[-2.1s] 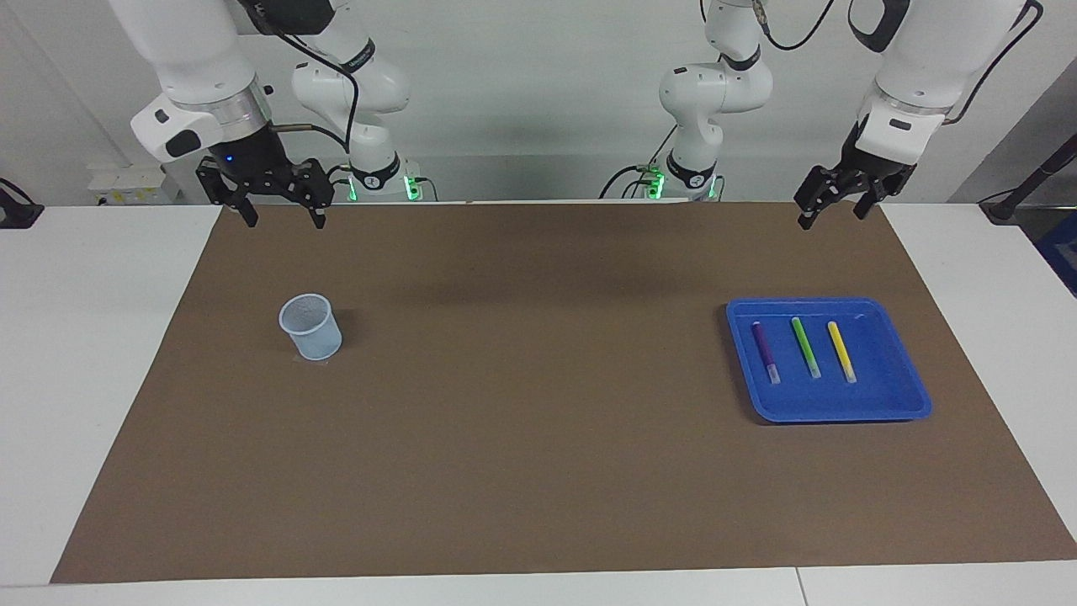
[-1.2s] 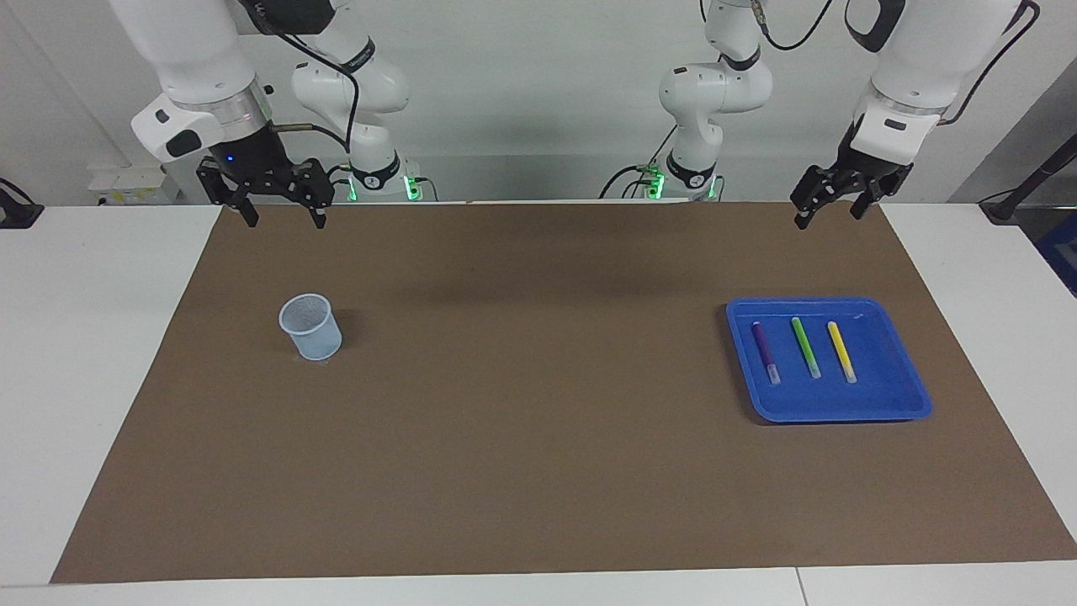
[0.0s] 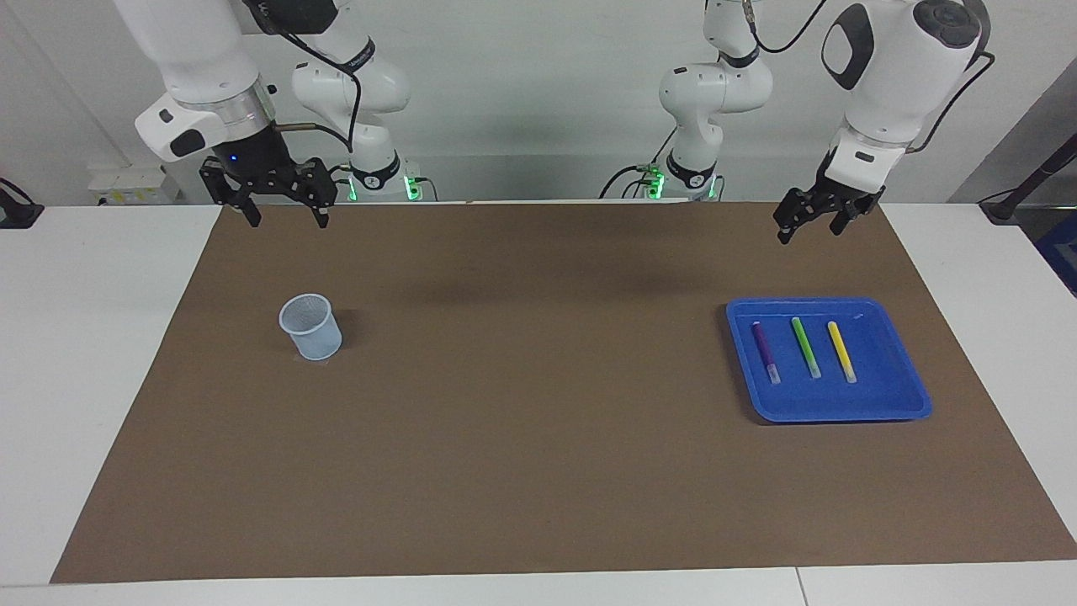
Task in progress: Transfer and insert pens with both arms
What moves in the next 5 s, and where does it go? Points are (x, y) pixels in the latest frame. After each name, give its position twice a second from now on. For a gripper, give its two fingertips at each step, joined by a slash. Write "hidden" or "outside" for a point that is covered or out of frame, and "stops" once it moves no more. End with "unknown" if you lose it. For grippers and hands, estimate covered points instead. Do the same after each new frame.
robot's left gripper: (786, 239)/(834, 230) (784, 259)/(831, 254) (776, 290)/(820, 284) (770, 313)/(815, 309) (771, 331)/(814, 327) (764, 352)/(806, 349) (760, 362)/(798, 358) (759, 364)/(792, 362) (762, 367)/(784, 365) (764, 365)/(778, 363) (763, 361)/(771, 359)
robot's right gripper: (259, 223)/(322, 224) (272, 230)/(337, 228) (276, 233)/(342, 230) (276, 236)/(342, 231) (277, 238)/(342, 234) (281, 239)/(346, 234) (289, 241)/(352, 233) (315, 250)/(374, 240) (345, 255)/(401, 246) (352, 255)/(407, 246) (375, 256)/(425, 248)

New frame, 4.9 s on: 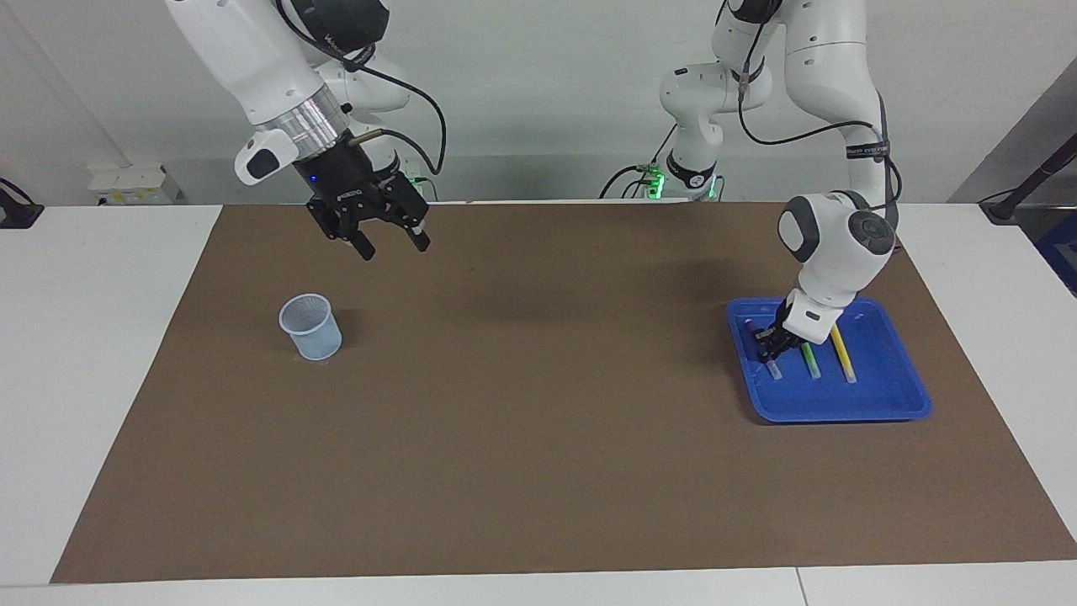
purple pen: (764, 350) (774, 345) (769, 331) (745, 307) (710, 281) (682, 261) (659, 250) (654, 247) (649, 246) stops
robot's left gripper: (763, 361)/(771, 359) (771, 356)/(778, 354) (774, 344)/(778, 340) (751, 319)/(751, 312) (717, 294)/(715, 287) (684, 272)/(682, 264) (665, 263)/(664, 256) (661, 260)/(660, 252) (655, 258)/(655, 251) stops
robot's right gripper: (373, 256)/(424, 248) (391, 255)/(435, 247) (426, 246)/(462, 243) (455, 240)/(491, 237) (508, 236)/(547, 226) (575, 224)/(617, 208) (610, 226)/(650, 212) (623, 232)/(656, 221) (628, 242)/(659, 233) (636, 236)/(665, 227) (640, 238)/(659, 232)

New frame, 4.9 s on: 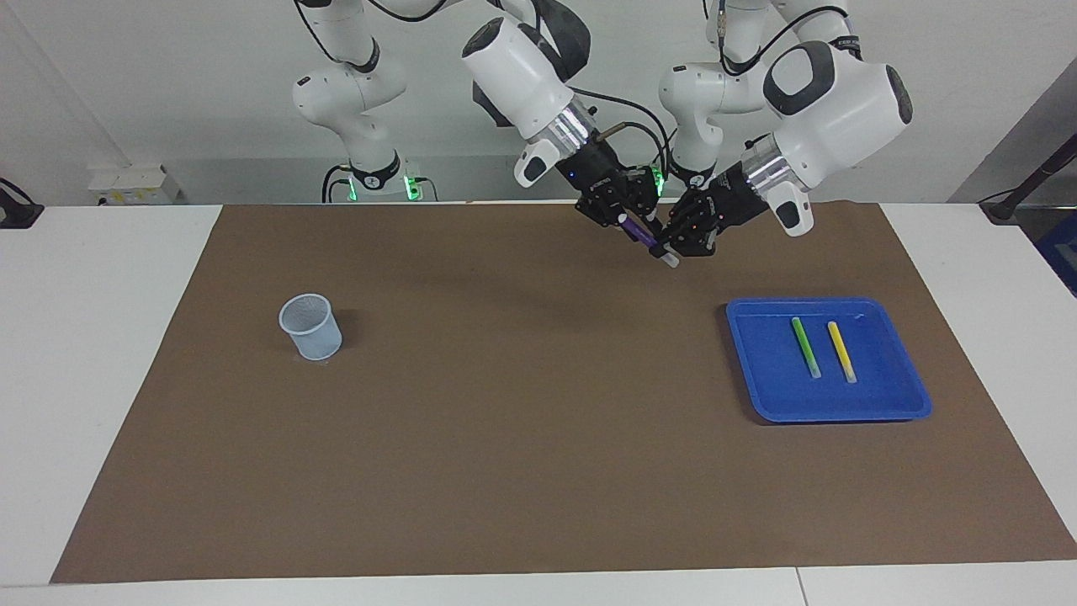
purple pen: (648, 241) (651, 241) (651, 241) (637, 251) (589, 275) (473, 284) (365, 290) (310, 302) (305, 312) (305, 314) (312, 326)
robot's left gripper: (655, 254)/(654, 247) (658, 254)/(657, 247) (658, 255)/(657, 246) (661, 257)/(658, 229) (685, 261)/(682, 238) (720, 265)/(732, 251) (784, 264)/(808, 259) (817, 284)/(846, 282) (821, 321)/(849, 320) (818, 351)/(845, 350) (813, 366)/(836, 365)
robot's right gripper: (640, 238)/(660, 232) (644, 239)/(653, 236) (644, 239)/(652, 236) (637, 245)/(645, 243) (589, 272)/(598, 270) (472, 283)/(482, 281) (350, 292)/(361, 288) (287, 295)/(297, 292) (296, 308)/(306, 304) (296, 313)/(306, 309) (290, 315)/(311, 308)

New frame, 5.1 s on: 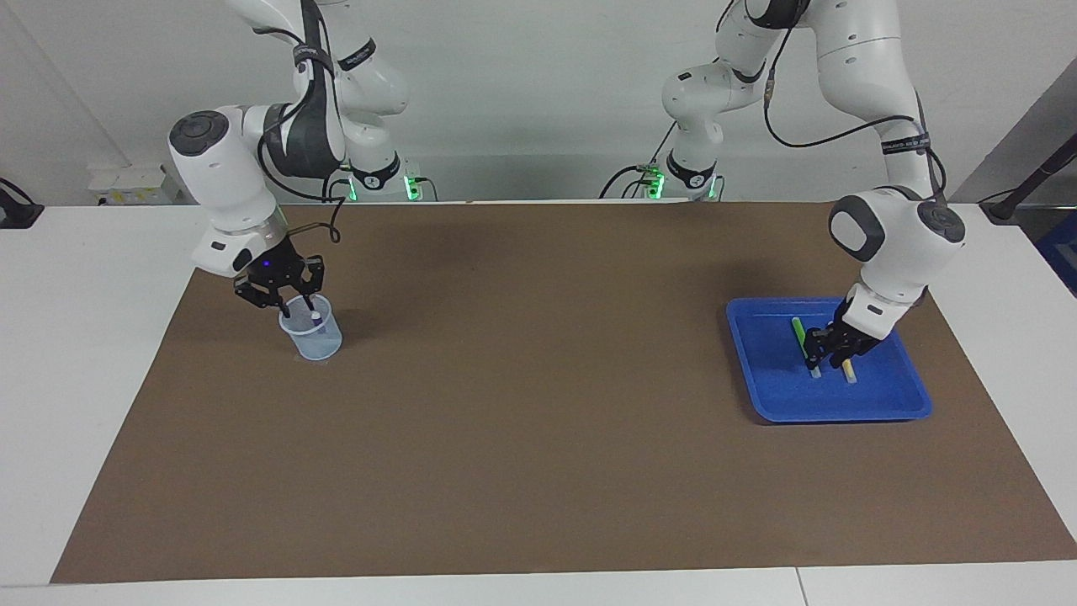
green pen: (806, 347) (807, 347) (809, 347) (809, 345) (800, 328) (775, 304) (731, 281) (698, 259) (668, 240) (656, 238) (651, 234)
robot's left gripper: (812, 367)/(835, 366) (807, 362)/(832, 359) (812, 361)/(823, 360) (812, 360)/(819, 359) (810, 342)/(816, 340) (786, 319)/(789, 314) (739, 296)/(739, 289) (704, 273)/(703, 266) (676, 256)/(674, 249) (663, 254)/(661, 246) (660, 249)/(659, 242)
robot's right gripper: (289, 315)/(311, 309) (304, 314)/(330, 306) (317, 313)/(362, 298) (320, 313)/(370, 296) (326, 313)/(375, 295) (349, 311)/(396, 294) (403, 294)/(447, 279) (504, 270)/(547, 254) (554, 244)/(597, 228) (588, 221)/(633, 200) (608, 222)/(649, 200)

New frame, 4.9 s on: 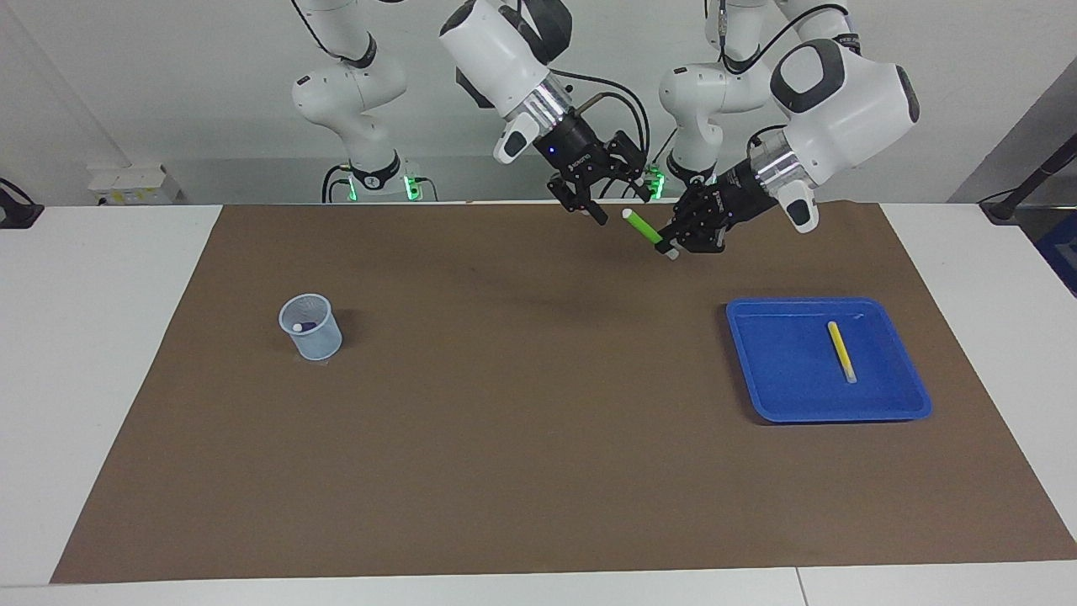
green pen: (651, 234) (650, 231) (650, 231) (650, 231) (650, 231) (646, 234) (637, 240) (569, 272) (459, 285) (388, 294) (324, 304)
robot's left gripper: (660, 250)/(659, 242) (659, 246)/(658, 239) (659, 246)/(658, 239) (660, 246)/(658, 238) (660, 246)/(658, 238) (662, 246)/(660, 238) (668, 250)/(662, 225) (687, 256)/(684, 234) (753, 255)/(765, 245) (822, 252)/(844, 248) (851, 277)/(877, 277)
robot's right gripper: (607, 221)/(648, 199) (620, 221)/(649, 205) (624, 232)/(653, 217) (629, 229)/(655, 215) (636, 228)/(650, 220) (637, 228)/(646, 224) (628, 236)/(637, 232) (562, 274)/(572, 271) (452, 292)/(462, 289) (323, 277)/(334, 273) (294, 297)/(305, 293)

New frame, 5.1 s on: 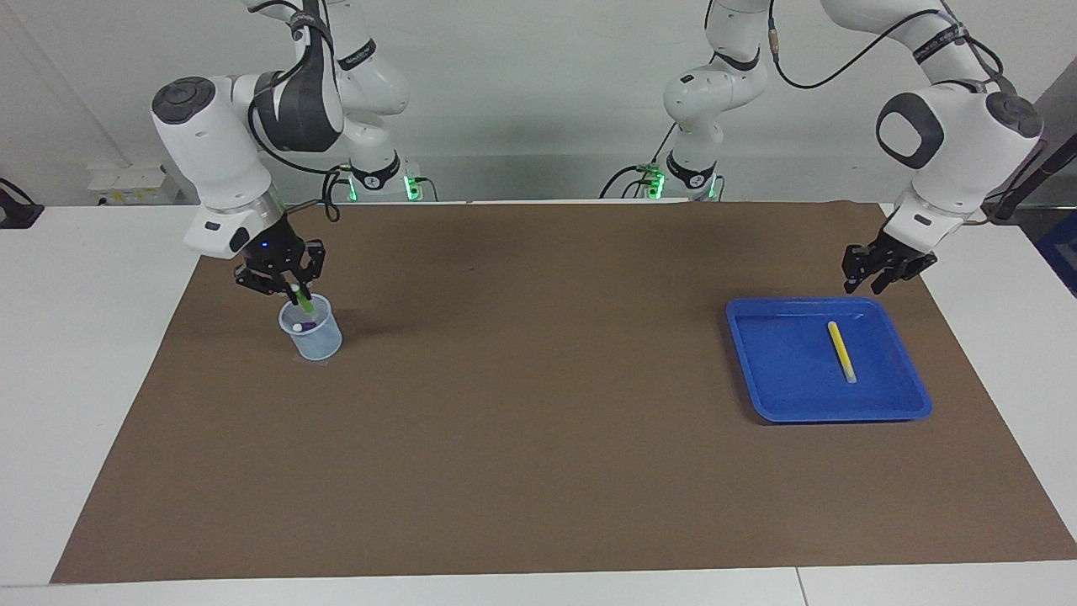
yellow pen: (841, 352) (841, 352) (841, 352) (842, 352) (844, 352) (847, 349) (833, 335) (803, 302) (760, 272) (715, 256) (668, 248)
robot's left gripper: (851, 290)/(877, 290) (849, 321)/(874, 322) (843, 356)/(868, 357) (846, 362)/(870, 363) (844, 367)/(863, 368) (852, 367)/(861, 367) (838, 353)/(846, 352) (811, 319)/(816, 315) (770, 290)/(771, 283) (730, 271)/(728, 263) (681, 262)/(678, 254)
robot's right gripper: (297, 302)/(308, 298) (298, 311)/(308, 308) (292, 313)/(314, 305) (291, 312)/(314, 305) (320, 310)/(347, 301) (368, 307)/(395, 298) (399, 304)/(426, 295) (413, 298)/(457, 285) (418, 302)/(460, 289) (469, 292)/(504, 281) (532, 263)/(569, 246)

